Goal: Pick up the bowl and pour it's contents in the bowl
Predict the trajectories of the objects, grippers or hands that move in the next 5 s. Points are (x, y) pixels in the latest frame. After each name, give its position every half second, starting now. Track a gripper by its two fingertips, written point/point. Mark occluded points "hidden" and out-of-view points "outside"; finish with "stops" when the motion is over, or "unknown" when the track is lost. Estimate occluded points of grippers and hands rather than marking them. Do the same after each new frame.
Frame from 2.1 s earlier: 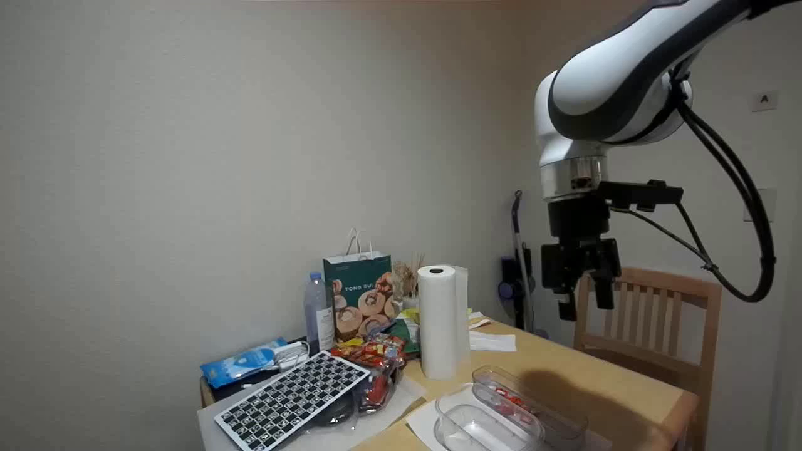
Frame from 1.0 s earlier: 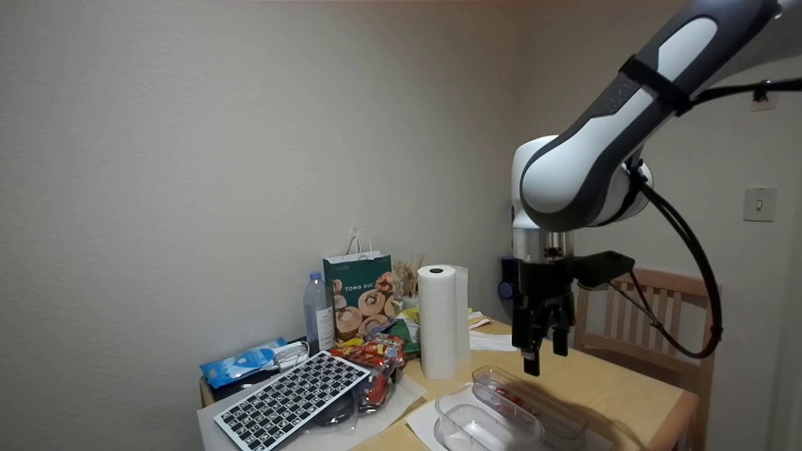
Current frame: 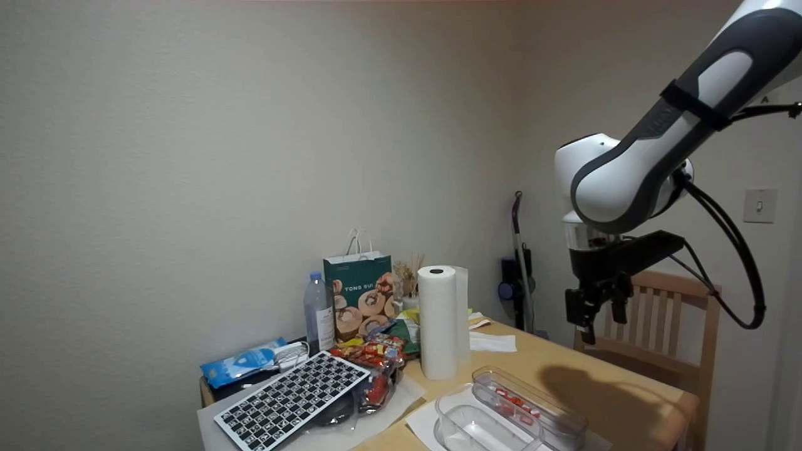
red wrapped candies: (514, 405) (514, 405) (514, 405) (514, 405) (514, 405) (513, 403) (511, 401) (510, 400) (509, 392) (501, 393) (500, 396)
gripper: (621, 322)/(591, 341) (618, 334)/(590, 355) (608, 366)/(583, 386) (605, 372)/(581, 392) (601, 387)/(577, 408) (584, 391)/(561, 412) (590, 421)/(572, 439) (584, 426)/(577, 433) (577, 419)/(575, 422) (564, 404)/(560, 408) (575, 402)/(563, 420)

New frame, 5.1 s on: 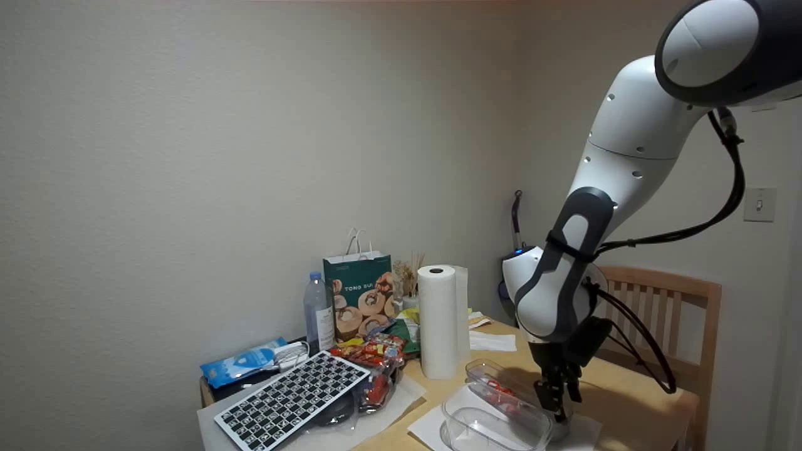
long clear plastic container: (519, 401) (526, 406) (531, 412) (532, 418) (530, 418) (527, 416) (518, 391) (511, 345) (517, 319) (527, 317) (537, 317)
red wrapped candies: (500, 396) (503, 400) (503, 407) (502, 413) (501, 414) (500, 413) (495, 390) (490, 346) (495, 324) (504, 325) (514, 328)
gripper: (577, 402)/(564, 422) (587, 414)/(578, 429) (587, 420)/(584, 424) (596, 425)/(588, 437) (595, 427)/(587, 439) (590, 427)/(587, 433) (573, 388)/(571, 391) (569, 342)/(567, 345) (576, 306)/(574, 310) (582, 309)/(581, 312) (592, 293)/(591, 297)

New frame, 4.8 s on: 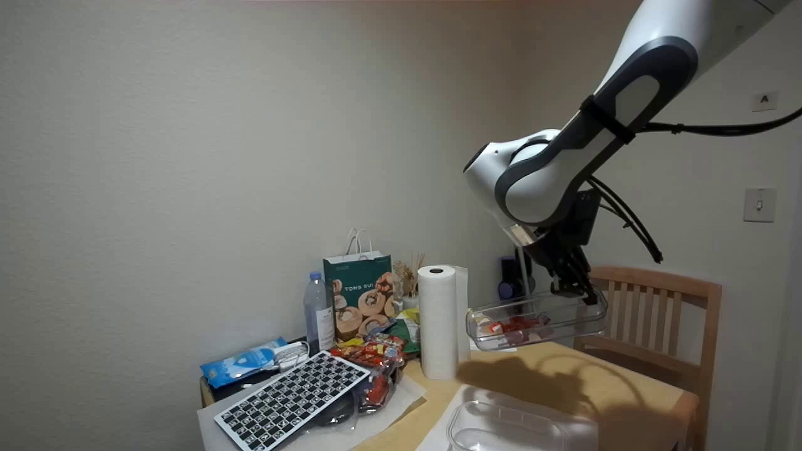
long clear plastic container: (536, 319) (539, 313) (541, 307) (541, 302) (531, 305) (522, 307) (517, 310) (515, 314) (508, 316) (500, 309) (496, 298)
red wrapped candies: (511, 330) (517, 326) (523, 323) (526, 322) (518, 331) (510, 340) (505, 346) (500, 348) (492, 345) (483, 336) (479, 330)
gripper: (595, 297)/(594, 301) (592, 293)/(591, 297) (597, 286)/(597, 290) (586, 258)/(588, 262) (578, 254)/(580, 258) (547, 246)/(549, 250) (533, 250)/(536, 254) (532, 255)/(534, 259) (524, 252)/(527, 256) (510, 245)/(513, 249) (512, 238)/(514, 243)

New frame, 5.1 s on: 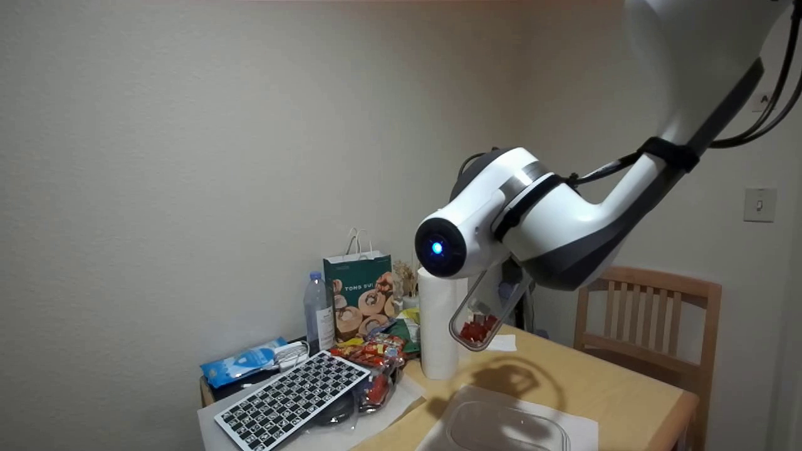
long clear plastic container: (495, 294) (495, 277) (476, 276) (471, 276) (487, 283) (490, 284) (507, 283) (524, 283) hidden hidden (536, 348)
red wrapped candies: (477, 328) (479, 311) (459, 306) (454, 305) (470, 312) (471, 316) (480, 317) (490, 318) hidden hidden hidden
gripper: (513, 230)/(515, 234) (520, 210)/(523, 215) (496, 200)/(499, 204) (485, 195)/(488, 199) (512, 204)/(514, 208) (506, 207)/(508, 211) (513, 193)/(516, 198) (558, 172)/(561, 178) (590, 185)/(594, 191) (601, 207)/(605, 213) (557, 238)/(562, 243)

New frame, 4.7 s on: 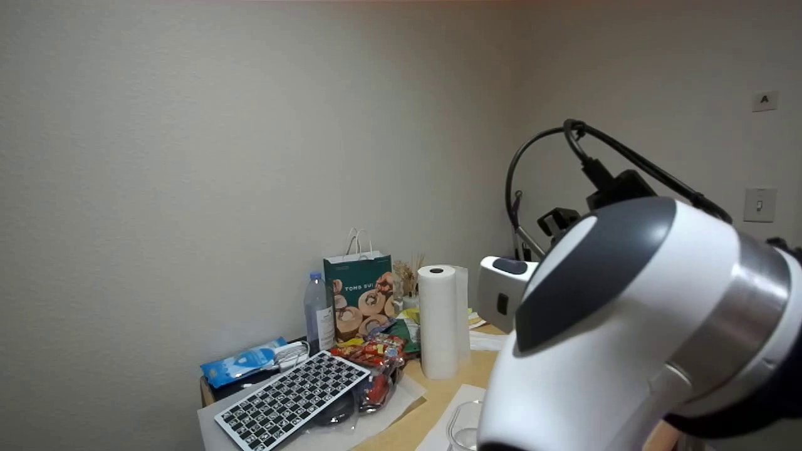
long clear plastic container: hidden (537, 347) (545, 332) (551, 359) (555, 375) (558, 372) (560, 370) (558, 346) (572, 292) (571, 321) (578, 345)
gripper: (586, 223)/(590, 229) (542, 235)/(547, 240) (530, 225)/(545, 242) (522, 227)/(549, 257) (523, 253)/(560, 292) (539, 269)/(556, 288) (552, 284)/(556, 288) (566, 279)/(569, 284) (604, 232)/(605, 238) (604, 275)/(604, 281) (612, 303)/(612, 309)

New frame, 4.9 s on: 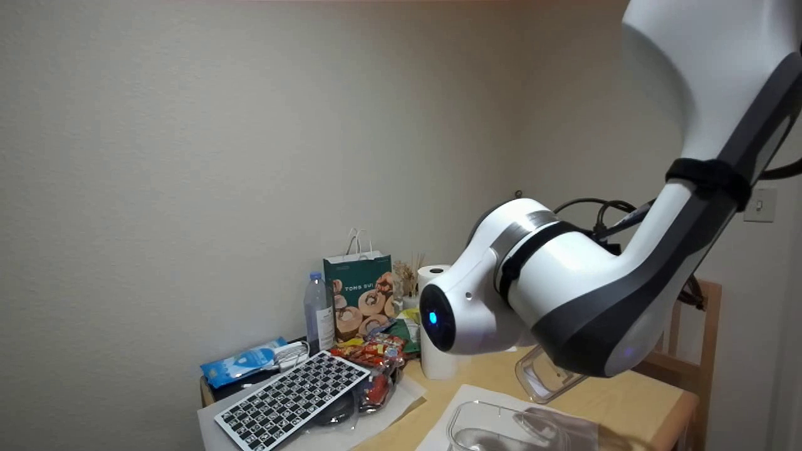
long clear plastic container: (579, 345) (572, 346) (581, 266) (578, 284) (575, 302) (536, 334) (496, 353) (504, 371) (526, 398) (541, 419) (544, 425)
gripper: (609, 296)/(610, 302) (601, 295)/(601, 301) (614, 227)/(613, 232) (645, 223)/(643, 228) (615, 267)/(613, 271) (585, 315)/(582, 318) (536, 339)/(533, 342) (554, 351)/(551, 354) (586, 388)/(582, 392) (603, 398)/(589, 414) (605, 376)/(578, 410)

